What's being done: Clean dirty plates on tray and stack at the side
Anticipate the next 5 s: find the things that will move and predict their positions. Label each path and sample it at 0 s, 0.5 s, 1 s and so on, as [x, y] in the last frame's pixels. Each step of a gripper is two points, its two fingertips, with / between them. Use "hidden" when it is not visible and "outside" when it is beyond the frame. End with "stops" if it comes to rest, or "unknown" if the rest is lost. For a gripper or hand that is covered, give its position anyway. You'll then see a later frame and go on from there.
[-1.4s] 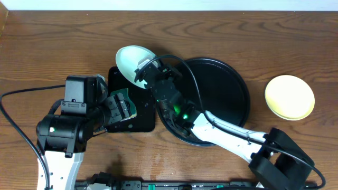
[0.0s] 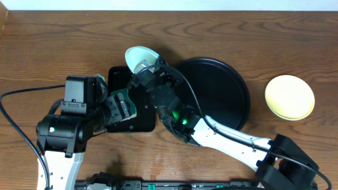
pale mint plate: [144, 62] [140, 60] [136, 63] [184, 68] [232, 74] [273, 79] [280, 87] [288, 95] stops
robot's right gripper: [160, 58]/[160, 58] [158, 55]/[158, 55] [152, 58]/[152, 58] [168, 73]/[168, 73] [232, 68]/[232, 68] [303, 95]/[303, 95] [308, 96]/[315, 105] [247, 87]/[268, 88] [233, 112]/[258, 101] [263, 122]/[299, 118] [246, 121]/[275, 119]

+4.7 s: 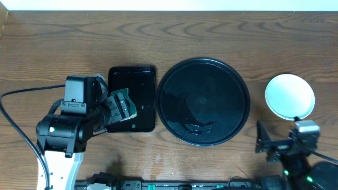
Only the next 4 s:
robot's left gripper: [105, 113]/[128, 104] [105, 113]/[128, 104] [105, 113]/[128, 104] [105, 113]/[128, 104] [95, 104]/[119, 96] [94, 105]/[117, 103] [98, 106]/[119, 104] [100, 109]/[121, 107] [100, 109]/[121, 107]
robot's right gripper: [258, 121]/[292, 118] [243, 117]/[271, 114] [241, 110]/[269, 107] stops

